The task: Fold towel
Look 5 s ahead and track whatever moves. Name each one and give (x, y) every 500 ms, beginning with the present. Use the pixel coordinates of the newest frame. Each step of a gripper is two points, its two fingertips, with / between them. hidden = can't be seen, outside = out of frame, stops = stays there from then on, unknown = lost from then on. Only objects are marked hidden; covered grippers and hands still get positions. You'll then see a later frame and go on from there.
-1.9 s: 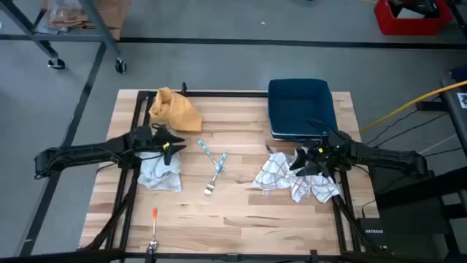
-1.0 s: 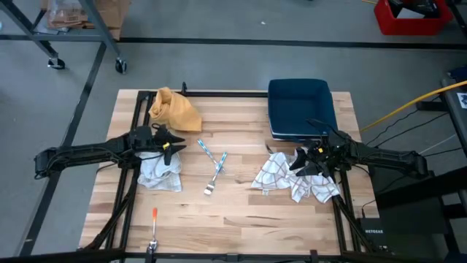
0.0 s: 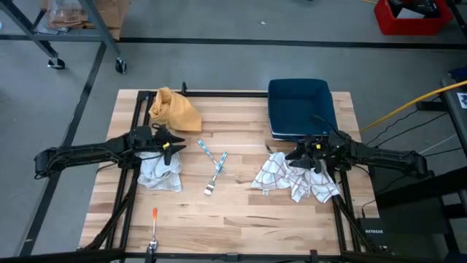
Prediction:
robot's left gripper: (186, 143)/(187, 148) (186, 143)/(187, 148) (187, 141)/(188, 145) (188, 138)/(189, 139) (177, 117)/(175, 121) (185, 114)/(186, 121) (185, 121)/(187, 128) (183, 127)/(184, 133) (182, 124)/(183, 130) (183, 124)/(184, 127) (190, 125)/(190, 125)
robot's right gripper: (288, 166)/(285, 160) (288, 166)/(285, 160) (286, 162)/(284, 156) (285, 153)/(283, 147) (285, 150)/(283, 147) (285, 146)/(283, 145) (285, 146)/(283, 144) (285, 146)/(283, 144) (285, 144)/(284, 143) (285, 144)/(284, 142) (288, 141)/(285, 138)

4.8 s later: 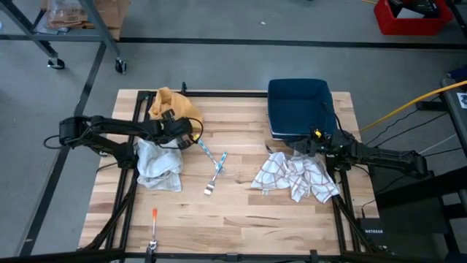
orange towel: (176, 111) (190, 119) (204, 127) (216, 121) (220, 120) (220, 121) (220, 137) stops
robot's left gripper: (185, 126)/(185, 126) (202, 117)/(202, 117) (214, 96)/(214, 96) (214, 84)/(214, 84) (213, 82)/(213, 82) (215, 85)/(215, 85) (213, 81)/(213, 81) (216, 98)/(216, 98) (224, 134)/(225, 138) (226, 159)/(223, 165) (225, 154)/(222, 158)
robot's right gripper: (285, 144)/(284, 142) (293, 136)/(289, 132) (292, 125)/(289, 118) (261, 136)/(259, 127) (253, 135)/(255, 125) (255, 129)/(258, 119) (252, 147)/(254, 138) (251, 151)/(253, 143) stops

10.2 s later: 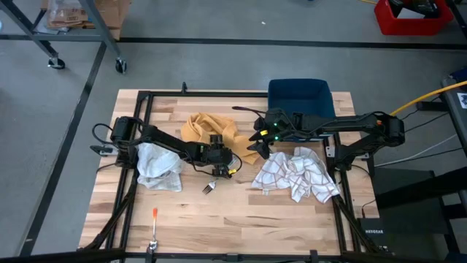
orange towel: (220, 137) (220, 135) (220, 134) (219, 131) (217, 128) (216, 126) (216, 125) (215, 124) (215, 124) stops
robot's left gripper: (226, 149)/(226, 155) (225, 149)/(225, 149) (224, 139)/(224, 140) (217, 120)/(217, 120) (220, 97)/(220, 97) (213, 75)/(213, 75) (213, 72)/(213, 72) (210, 67)/(210, 67) (207, 70)/(207, 70) (205, 73)/(205, 73) (199, 70)/(199, 70)
robot's right gripper: (247, 149)/(249, 141) (247, 149)/(249, 141) (244, 147)/(246, 139) (237, 139)/(238, 131) (233, 124)/(234, 116) (236, 121)/(241, 113) (249, 132)/(255, 125) (250, 137)/(255, 129) (252, 138)/(257, 130) (253, 138)/(258, 131) (253, 134)/(254, 134)

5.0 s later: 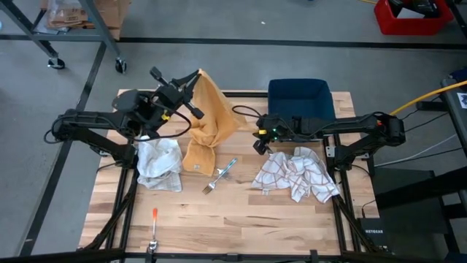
orange towel: (212, 123) (212, 113) (204, 82) (206, 63) (207, 49) (208, 42) (206, 51) (206, 64) (212, 69) (210, 70) (208, 70)
robot's left gripper: (199, 70)/(199, 70) (178, 52)/(178, 52) (132, 19)/(132, 19) outside outside outside outside (121, 15)/(121, 15) (135, 15)/(135, 15) (150, 5)/(150, 5) outside
robot's right gripper: (253, 134)/(254, 134) (250, 89)/(250, 89) (272, 36)/(272, 36) (288, 3)/(288, 3) outside outside outside (289, 9)/(289, 9) (287, 7)/(287, 7) (265, 5)/(265, 5) outside

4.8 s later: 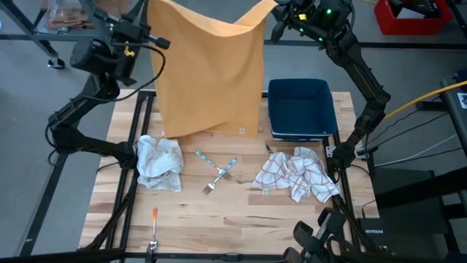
orange towel: (209, 72) (207, 66) (207, 68) (207, 73) (207, 82) (210, 88) (214, 87) (216, 87) (217, 89) (217, 97) (217, 106)
robot's left gripper: outside outside outside (129, 20)/(129, 20) (116, 20)/(116, 20) (144, 7)/(144, 7) outside (164, 2)/(164, 2) (171, 46)/(171, 46) (168, 81)/(168, 81) (166, 110)/(166, 110)
robot's right gripper: outside outside (265, 5)/(265, 5) (285, 13)/(285, 13) (294, 11)/(294, 11) (267, 8)/(267, 8) (265, 5)/(265, 5) (266, 14)/(266, 14) (267, 54)/(267, 54) (261, 86)/(261, 86) (263, 116)/(263, 116)

